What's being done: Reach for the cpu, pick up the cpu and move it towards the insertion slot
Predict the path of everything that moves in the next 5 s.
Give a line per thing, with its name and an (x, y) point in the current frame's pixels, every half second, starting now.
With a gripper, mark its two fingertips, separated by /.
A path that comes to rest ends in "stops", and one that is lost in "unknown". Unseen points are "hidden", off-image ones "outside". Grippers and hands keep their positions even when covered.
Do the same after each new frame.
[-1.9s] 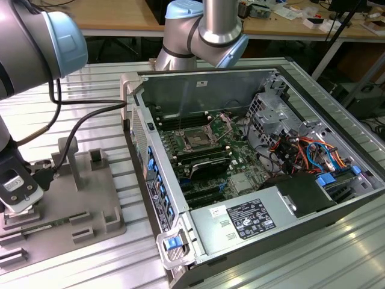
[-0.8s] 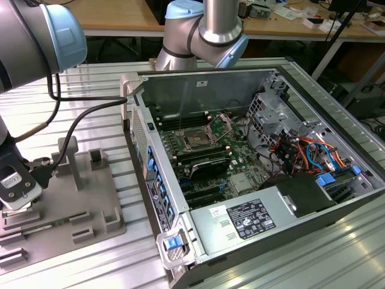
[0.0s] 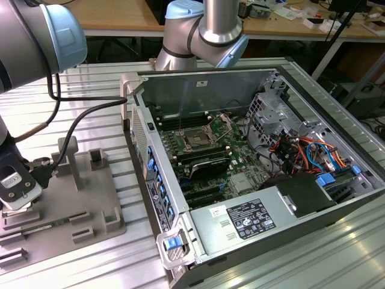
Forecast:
silver square CPU: (16, 204) (14, 201) (13, 199) (13, 199) (13, 198) (13, 198) (12, 197) (12, 196) (11, 195) stops
gripper: (38, 203)/(10, 211) (38, 203)/(9, 210) (36, 200)/(7, 207) (35, 199)/(6, 207) (35, 199)/(6, 206) (35, 198)/(6, 206) (34, 198)/(5, 205) (34, 197)/(4, 204) (33, 196)/(4, 203) stops

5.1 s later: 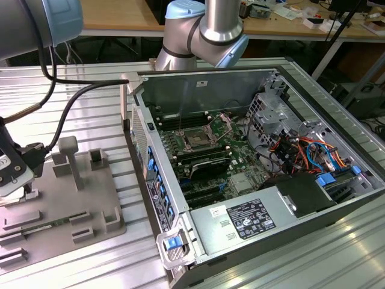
silver square CPU: (10, 192) (9, 191) (9, 190) (9, 189) (8, 188) (8, 187) (7, 186) (6, 185) stops
gripper: (32, 194)/(2, 201) (31, 193)/(1, 201) (31, 193)/(0, 200) (31, 192)/outside (30, 191)/outside (30, 190)/outside (29, 189)/outside (28, 189)/outside stops

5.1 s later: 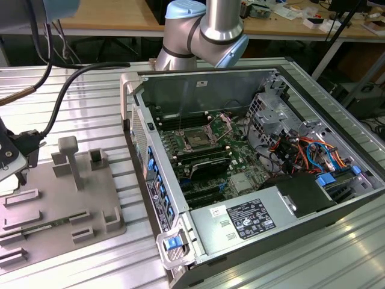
silver square CPU: (5, 182) (4, 182) (4, 181) (4, 180) (4, 180) (4, 180) (3, 179) (2, 177) (1, 176) stops
gripper: (27, 186)/outside (27, 186)/outside (26, 186)/outside (26, 185)/outside (26, 185)/outside (26, 185)/outside (25, 184)/outside (24, 182)/outside (23, 180)/outside stops

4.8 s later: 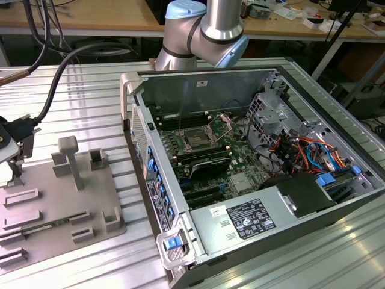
silver square CPU: (1, 173) (1, 173) (0, 172) (0, 171) (0, 170) (0, 170) (0, 169) (0, 167) stops

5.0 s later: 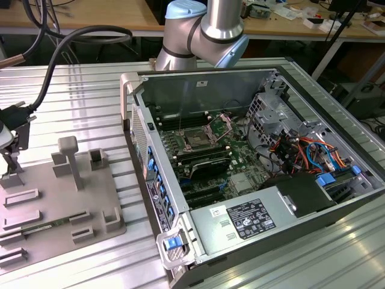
gripper: (18, 172)/outside (17, 172)/outside (17, 171)/outside (16, 170)/outside (16, 169)/outside (15, 168)/outside (14, 166)/outside (13, 165)/outside (11, 162)/outside (9, 160)/outside (8, 157)/outside

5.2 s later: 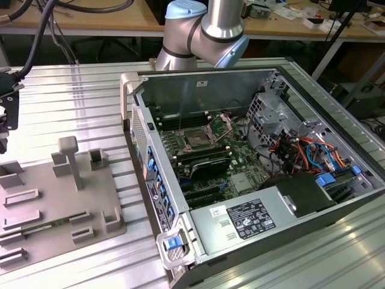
gripper: (8, 157)/outside (7, 157)/outside (7, 157)/outside (7, 155)/outside (3, 148)/outside (8, 146)/outside (12, 146)/outside (13, 146)/outside (13, 146)/outside (15, 145)/outside (18, 143)/outside

